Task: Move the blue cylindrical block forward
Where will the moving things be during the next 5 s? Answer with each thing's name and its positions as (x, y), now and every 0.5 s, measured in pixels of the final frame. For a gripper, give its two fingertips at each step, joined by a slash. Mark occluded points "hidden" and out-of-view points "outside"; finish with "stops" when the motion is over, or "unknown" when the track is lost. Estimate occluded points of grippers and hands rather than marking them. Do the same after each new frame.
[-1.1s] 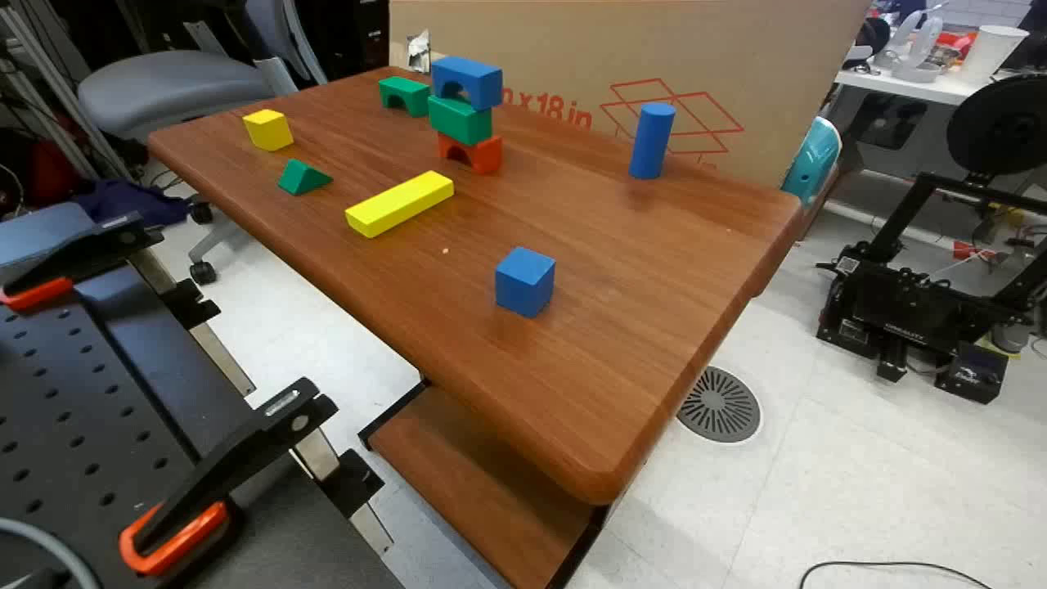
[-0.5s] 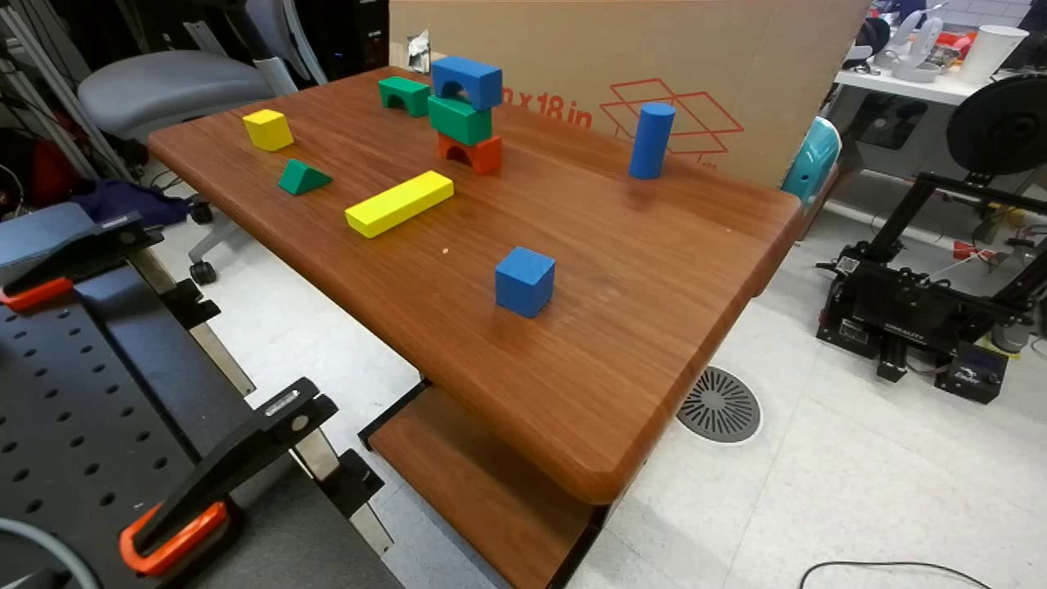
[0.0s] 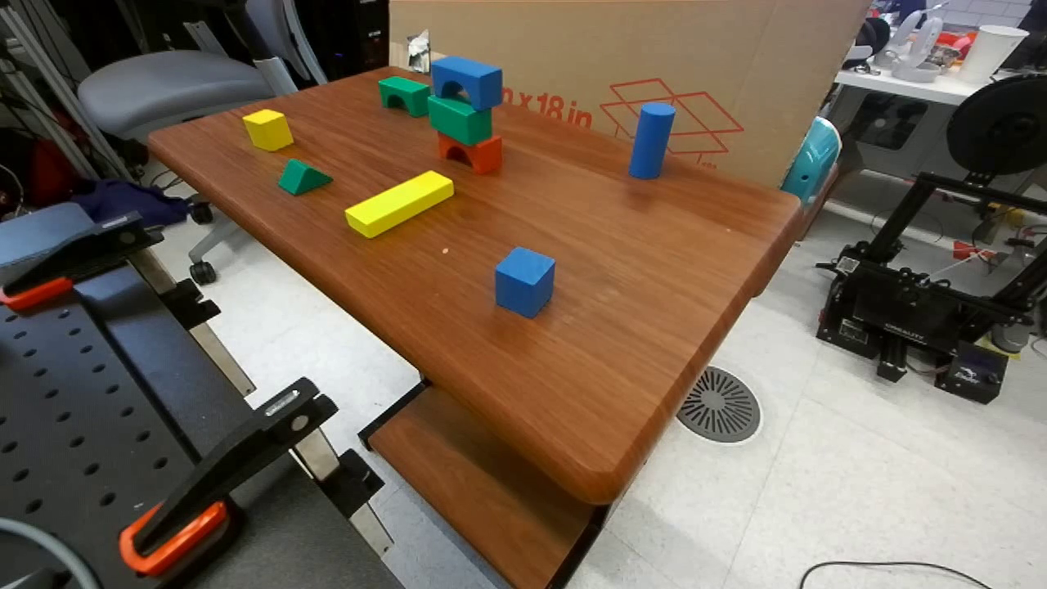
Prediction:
gripper: outside outside outside outside outside outside (702, 41)/(602, 12) (684, 104)/(595, 78) (664, 143)/(583, 115) (672, 137)/(591, 110) (677, 146)/(604, 121)

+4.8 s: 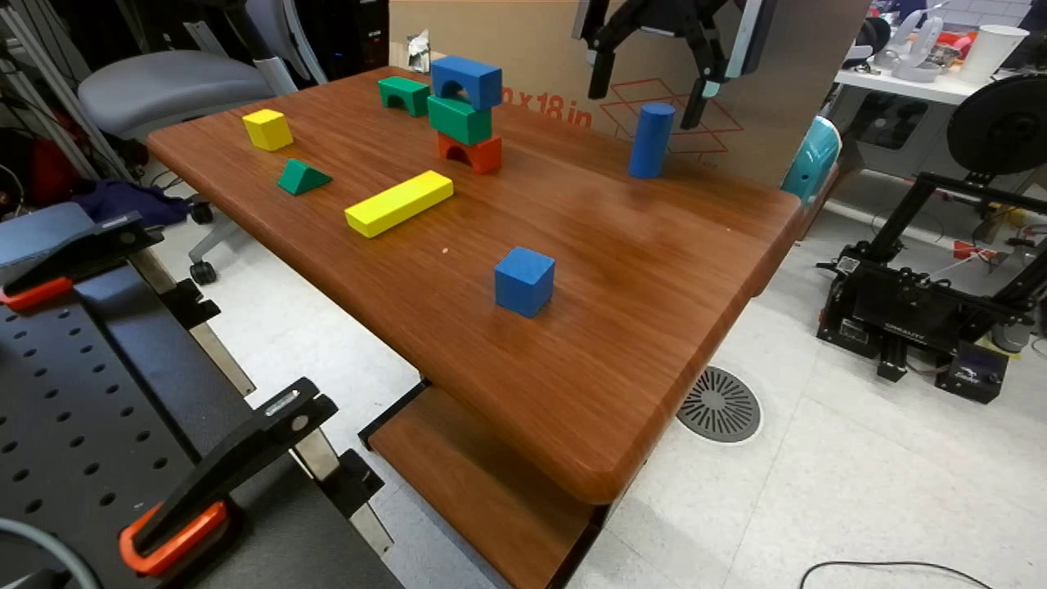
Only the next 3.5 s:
blue cylindrical block: (651, 141) (654, 141) (674, 112) (697, 78) (634, 167) (598, 216) stops
gripper: (680, 141)/(597, 114) (668, 150)/(622, 136) (692, 133)/(659, 126) (717, 78)/(677, 74) (631, 193)/(595, 180) (606, 227)/(570, 210) (641, 218)/(551, 177) outside

